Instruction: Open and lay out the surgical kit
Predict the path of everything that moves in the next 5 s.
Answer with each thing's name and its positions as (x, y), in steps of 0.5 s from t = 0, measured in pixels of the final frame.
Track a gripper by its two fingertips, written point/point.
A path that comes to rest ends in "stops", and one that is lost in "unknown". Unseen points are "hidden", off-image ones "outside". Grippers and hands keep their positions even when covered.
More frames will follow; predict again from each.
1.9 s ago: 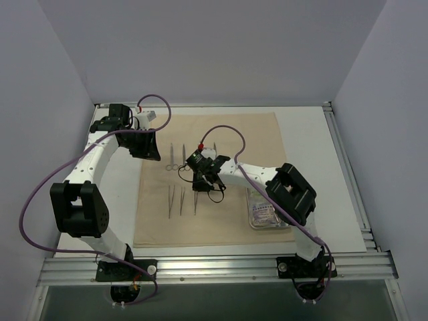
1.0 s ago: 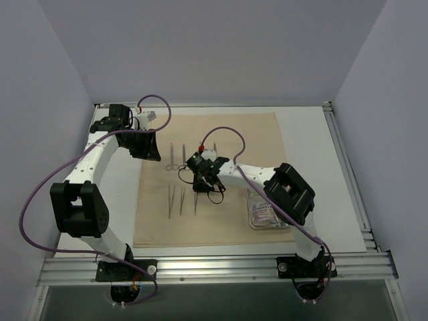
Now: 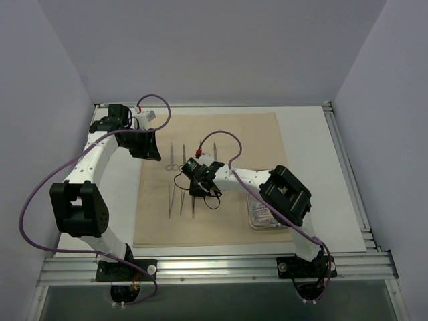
curved-tip steel tweezers: hidden hidden hidden hidden (279, 209) (279, 209) (279, 209) (279, 209) (279, 208) (278, 196) (237, 174)
robot's left gripper: (155, 158)/(161, 159) (155, 158)/(161, 159) (154, 158)/(160, 158) (155, 158)/(161, 158) (155, 159)/(161, 159) (154, 159)/(160, 160) (154, 160)/(160, 160) (170, 167)/(175, 168) (172, 169)/(177, 170) stops
robot's right gripper: (194, 194)/(196, 194) (195, 193)/(197, 193) (194, 192)/(196, 192) (194, 191)/(197, 191) (204, 174)/(208, 174) (280, 192)/(283, 194) (277, 196)/(280, 198) (275, 200)/(279, 203) (276, 200)/(278, 202) (280, 188)/(283, 190) (240, 169)/(243, 170)

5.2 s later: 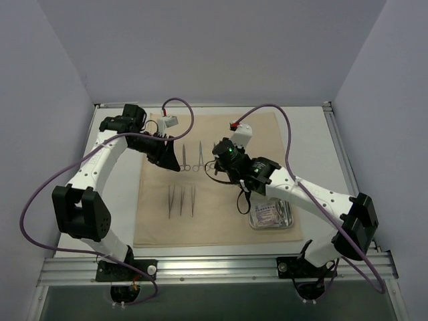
curved-tip steel tweezers: (217, 164) hidden hidden hidden hidden (193, 141) (195, 141) (196, 141) (197, 142) (198, 140) (204, 150)
robot's left gripper: (175, 166)/(180, 169) (191, 161)/(196, 166) (194, 158)/(198, 161) (197, 159)/(197, 159) (188, 152)/(188, 152) (194, 151)/(194, 151) (196, 152)/(196, 152) (197, 153)/(197, 153) (198, 154)/(198, 154) (197, 151)/(198, 155) (161, 148)/(173, 156)
robot's right gripper: (217, 156)/(221, 157) (201, 148)/(203, 149) (197, 151)/(200, 153) (197, 149)/(199, 150) (197, 144)/(213, 147) (202, 144)/(219, 137) (198, 147)/(204, 143) (196, 146)/(200, 143) (195, 145)/(197, 144) (198, 141)/(199, 141) (201, 152)/(203, 152)

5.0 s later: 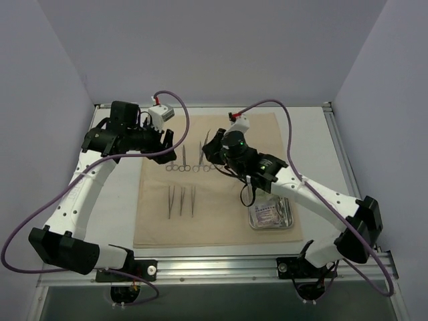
curved-tip steel tweezers: (205, 146) (198, 194) (201, 198) stops
robot's left gripper: (165, 148)/(176, 156) (131, 158)/(145, 162) (134, 159)/(146, 164) (134, 159)/(147, 164) (135, 160)/(147, 164) (135, 160)/(147, 164) (135, 160)/(148, 164) (138, 162)/(150, 166) stops
robot's right gripper: (203, 148)/(204, 149) (196, 198)/(198, 198) (204, 195)/(206, 195) (202, 199)/(204, 199) (202, 201)/(204, 201) (199, 201)/(206, 202) (224, 174)/(231, 175) (281, 192)/(288, 194) (280, 197)/(286, 199) (277, 199)/(284, 201) (276, 199)/(280, 200)

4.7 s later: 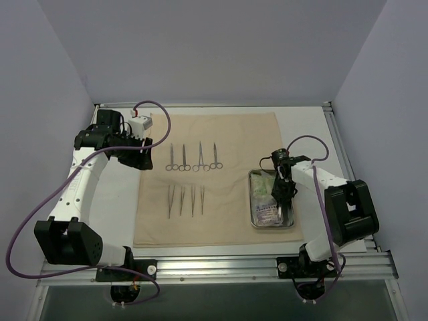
short steel tweezers: (284, 211) (281, 208) (280, 201) (281, 192) (234, 188) (211, 197) stops
robot's right gripper: (277, 199)/(282, 201) (278, 200)/(280, 200) (278, 194)/(280, 194) (283, 182)/(285, 183) (235, 173)/(237, 173) (207, 191)/(209, 190) (212, 189)/(214, 189) (212, 190)/(214, 190) (206, 188)/(215, 188) (200, 182)/(219, 181) (208, 165)/(226, 166)

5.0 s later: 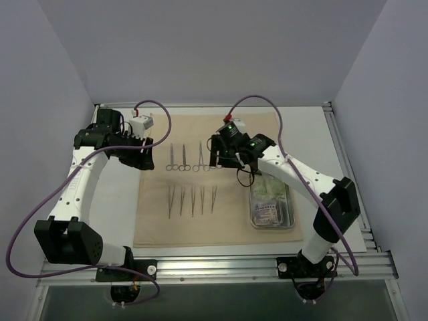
purple-printed packet: (266, 214) (266, 214) (266, 214) (263, 211) (260, 190) (252, 158) (247, 141) stops
robot's right gripper: (213, 163)/(230, 164) (266, 184)/(283, 189) (259, 206)/(276, 212) (261, 209)/(264, 210) (261, 191)/(264, 191) (247, 139)/(251, 139) (243, 140)/(247, 141) (242, 135)/(249, 135) (270, 175)/(277, 176) (271, 184)/(281, 186) (273, 186)/(275, 186)

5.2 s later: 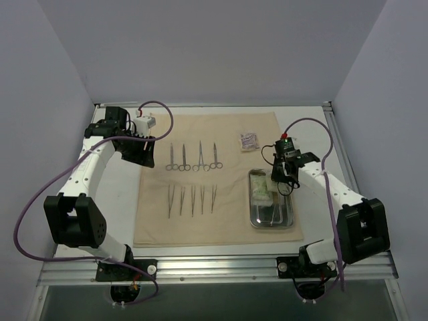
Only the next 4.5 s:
pale green packet: (276, 182) (275, 158) (273, 140) (271, 137) (270, 138) hidden hidden (270, 138) hidden hidden
pale green packet: (261, 189) (261, 189) (261, 189) (261, 189) (261, 189) (261, 189) (261, 189) (261, 189) (259, 172) (256, 144)
robot's right gripper: (275, 179)/(277, 180) (274, 141)/(276, 141) (272, 142)/(274, 142) (268, 136)/(271, 136) (263, 135)/(274, 134) (251, 161)/(261, 162) (254, 187)/(263, 187) (259, 184)/(267, 185) (262, 186)/(264, 186) (256, 144)/(259, 144)

